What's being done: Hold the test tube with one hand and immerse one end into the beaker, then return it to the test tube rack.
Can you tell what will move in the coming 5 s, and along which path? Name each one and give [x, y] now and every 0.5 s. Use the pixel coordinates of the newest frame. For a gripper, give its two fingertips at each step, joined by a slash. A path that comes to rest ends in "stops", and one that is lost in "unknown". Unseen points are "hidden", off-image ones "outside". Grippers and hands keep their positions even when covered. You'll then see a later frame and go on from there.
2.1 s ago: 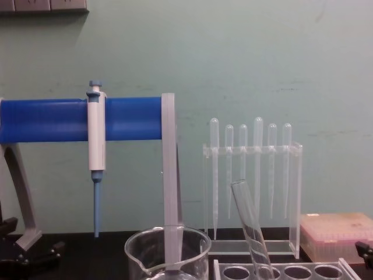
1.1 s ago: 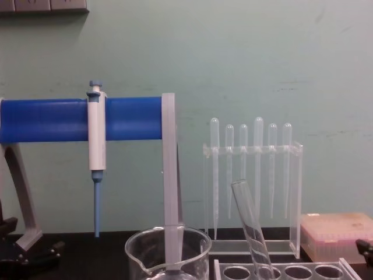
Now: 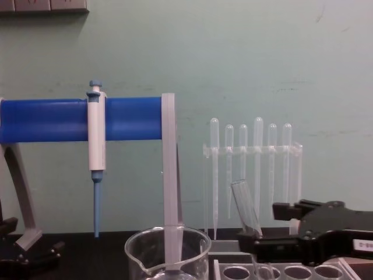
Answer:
glass test tube: [258, 250] [258, 250] [259, 245] [264, 229] [275, 182] [278, 166] stops
robot's right gripper: [244, 244]/[276, 212] [228, 247]/[254, 219] [232, 232]/[244, 220] [244, 202]/[252, 196] [262, 131]/[272, 127] stops

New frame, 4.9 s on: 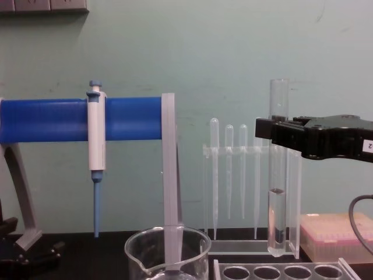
glass test tube: [278, 168] [278, 168] [278, 168] [278, 168] [269, 162] [220, 142] [172, 172] [175, 215] [176, 231] stops
robot's right gripper: [262, 129]/[271, 126] [262, 129]/[271, 126] [262, 129]/[271, 126] [262, 129]/[271, 126] [262, 129]/[271, 126] [190, 97]/[200, 94] [154, 142]/[164, 138] [157, 197]/[167, 191] [160, 200]/[170, 195] stops

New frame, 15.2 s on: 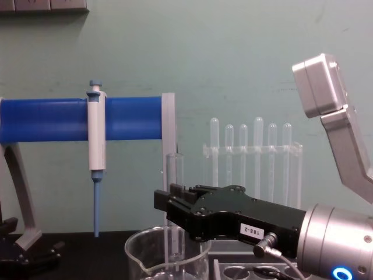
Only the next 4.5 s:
glass test tube: [175, 229] [181, 153] [247, 104] [256, 142] [265, 180] [271, 214] [265, 229] [258, 245] [256, 251] [256, 251]
robot's right gripper: [160, 199]/[170, 193] [168, 111]/[178, 107] [236, 72]/[246, 68] [258, 139]/[268, 134] [256, 163]/[266, 159] [256, 189]/[265, 184] [250, 215]/[259, 209] [239, 233]/[256, 219] [290, 247]/[329, 217] outside

